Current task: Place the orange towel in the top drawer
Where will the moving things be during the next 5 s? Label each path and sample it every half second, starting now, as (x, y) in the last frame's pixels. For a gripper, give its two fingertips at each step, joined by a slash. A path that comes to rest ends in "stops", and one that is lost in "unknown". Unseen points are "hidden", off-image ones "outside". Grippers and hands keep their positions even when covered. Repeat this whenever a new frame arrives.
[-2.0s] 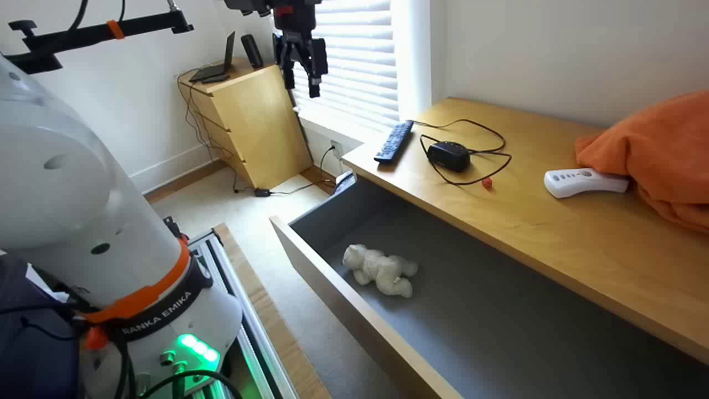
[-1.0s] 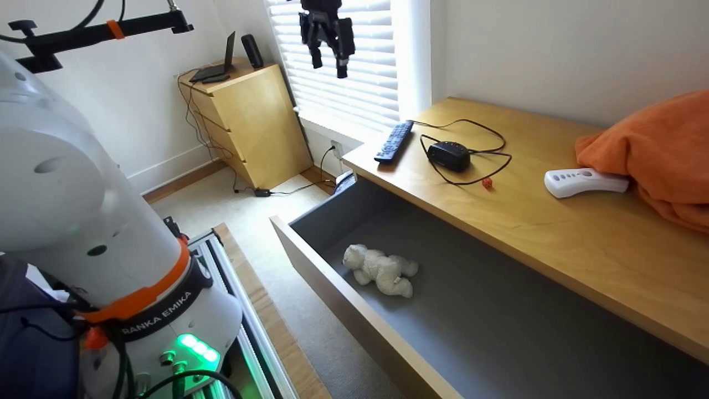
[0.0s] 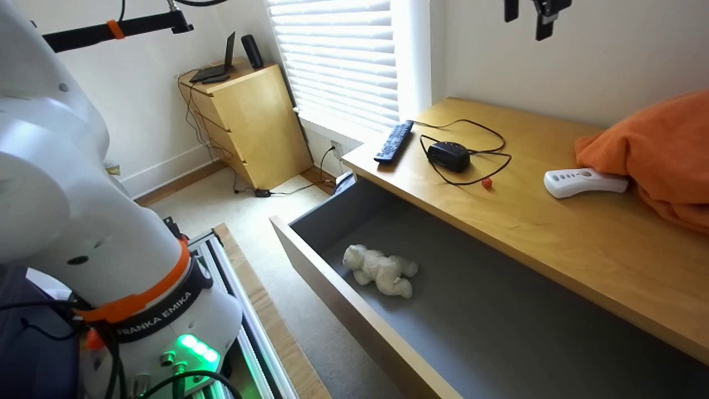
gripper: (548, 38)/(516, 22) (640, 80)/(605, 56) (671, 111)/(638, 83) (674, 107)/(641, 79) (651, 131)/(619, 104) (671, 136)/(633, 111) outside/(667, 122) outside/(671, 149) (699, 180)/(671, 160) (698, 177)/(686, 168) (689, 160)/(681, 153)

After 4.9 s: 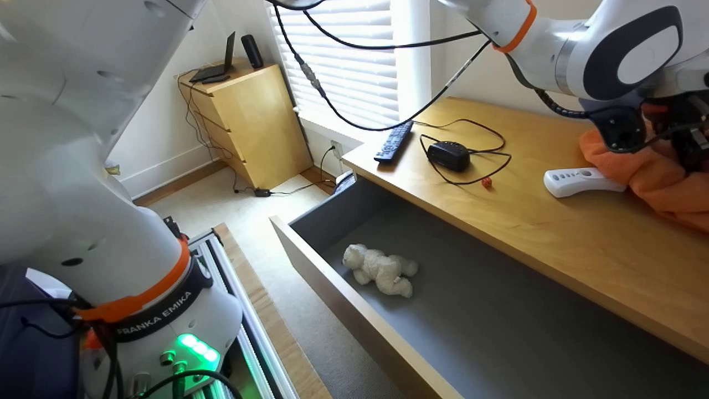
orange towel: (667, 162) (667, 145) (671, 118) (672, 108) (670, 94) (668, 76) (662, 65) (644, 107) (618, 130) (598, 157) (583, 198)
gripper: (692, 170)/(684, 162) (689, 114)/(683, 106) outside outside outside outside outside outside outside outside (601, 93)/(605, 84)

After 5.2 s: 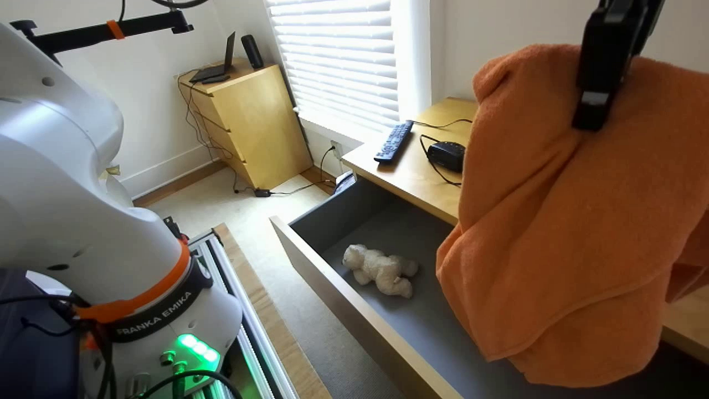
orange towel: (577, 215) (579, 272) (579, 292) (562, 312) (538, 336) (530, 351) (522, 360) (513, 357) (505, 353) (497, 349) (487, 345)
gripper: (591, 129)/(597, 120) (601, 211)/(607, 201) (586, 241)/(593, 232) (562, 263)/(568, 254) (516, 344)/(522, 332) (512, 374)/(514, 359) (507, 357)/(506, 343) (482, 345)/(480, 332) (475, 348)/(473, 336) (461, 322)/(459, 310) (449, 310)/(444, 279)

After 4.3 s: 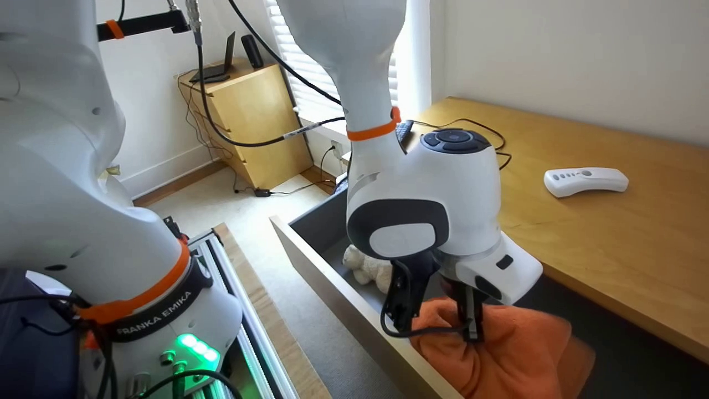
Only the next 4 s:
orange towel: (500, 350) (490, 346) (481, 342) (474, 338) (470, 336) stops
gripper: (471, 338)/(469, 326) (450, 310)/(446, 287) (441, 309)/(438, 268) (434, 307)/(432, 265) (442, 285)/(435, 244) (454, 278)/(438, 235) (462, 241)/(428, 206) (492, 171)/(440, 152) (495, 151)/(440, 135)

